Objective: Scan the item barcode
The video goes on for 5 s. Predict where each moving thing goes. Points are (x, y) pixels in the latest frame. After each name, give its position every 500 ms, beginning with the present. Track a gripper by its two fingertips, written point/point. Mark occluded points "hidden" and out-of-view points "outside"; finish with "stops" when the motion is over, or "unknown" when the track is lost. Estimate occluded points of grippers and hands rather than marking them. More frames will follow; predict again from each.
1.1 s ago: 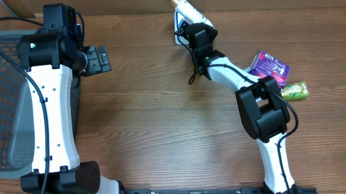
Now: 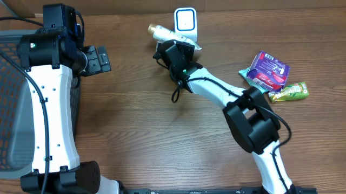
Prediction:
white tube with gold cap: (174, 37) (237, 55) (299, 73) (292, 84) (284, 82) stops
purple Carefree pack: (268, 71) (268, 71) (268, 71) (267, 71) (260, 66) stops
teal packet: (256, 81) (256, 81) (256, 81) (254, 79) (248, 77) stops
robot's right gripper: (187, 46)/(187, 46) (224, 50)/(225, 50) (294, 75)/(294, 75) (273, 84)/(286, 95) (271, 66)/(294, 81) (277, 101)/(304, 113) (288, 101)/(321, 112) (274, 95)/(309, 95) (254, 111)/(284, 107) stops

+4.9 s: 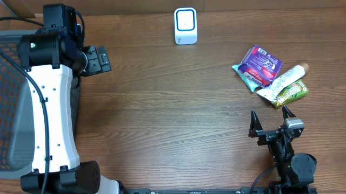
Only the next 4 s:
robot's left gripper: (73, 73)/(105, 65) (73, 73)/(105, 65) (71, 64)/(106, 56) (93, 71)/(126, 74) (102, 102)/(133, 107) (109, 111)/(138, 117) stops

